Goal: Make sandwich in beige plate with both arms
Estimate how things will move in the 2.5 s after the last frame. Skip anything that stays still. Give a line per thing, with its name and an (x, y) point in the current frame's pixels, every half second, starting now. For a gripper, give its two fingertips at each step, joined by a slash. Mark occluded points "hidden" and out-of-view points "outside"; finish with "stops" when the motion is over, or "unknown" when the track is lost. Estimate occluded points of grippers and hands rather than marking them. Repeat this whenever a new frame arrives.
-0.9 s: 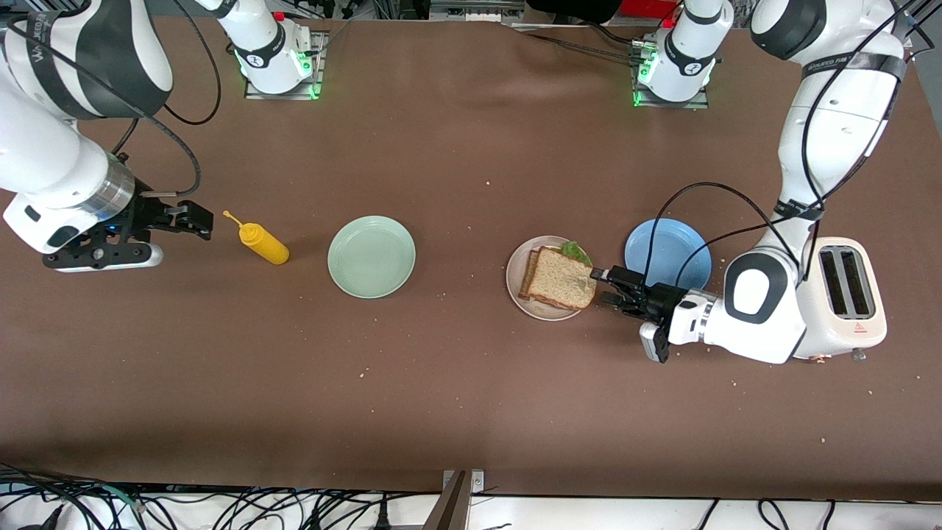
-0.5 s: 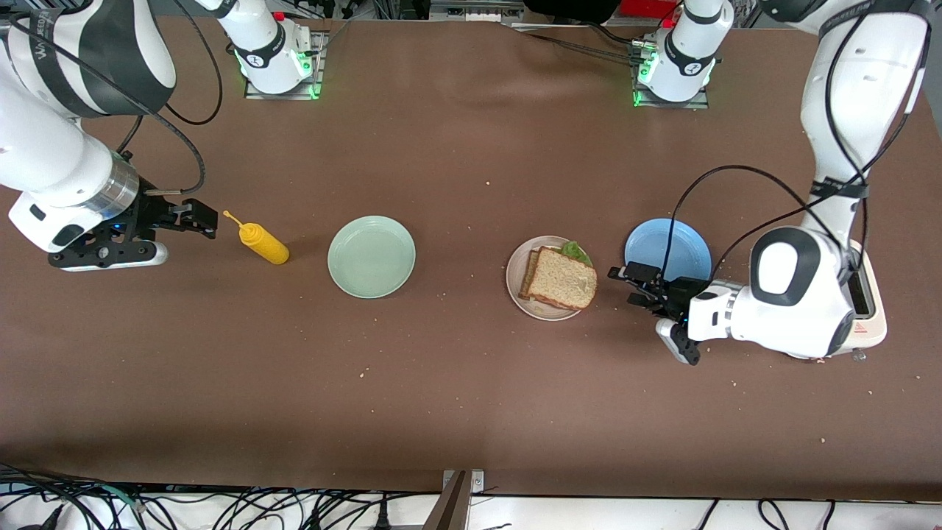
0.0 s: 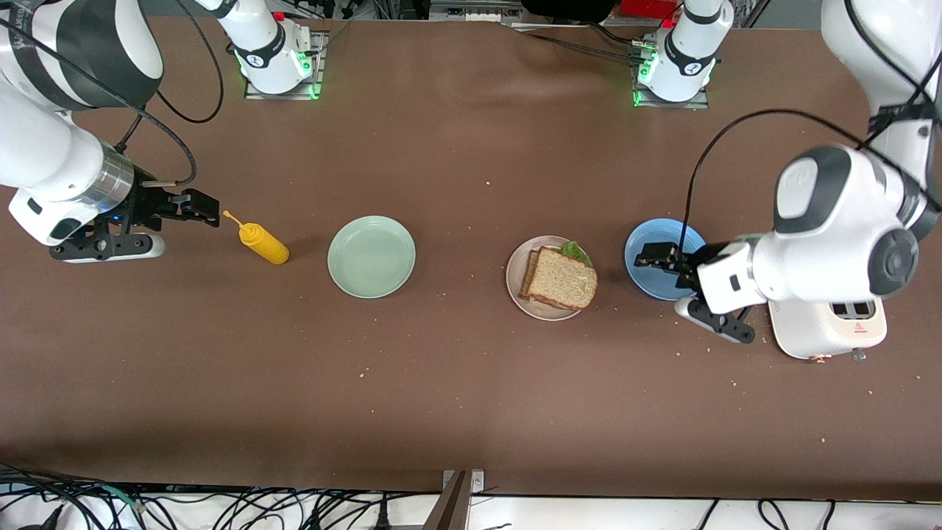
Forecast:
robot's left gripper: (638, 261)/(676, 282) (682, 226)/(739, 236) (744, 207)/(801, 210) (736, 193)/(794, 198) (735, 191)/(793, 196) (741, 198)/(799, 203)
robot's right gripper: (160, 225)/(213, 222) (145, 224)/(198, 222) (131, 224)/(185, 222) stops

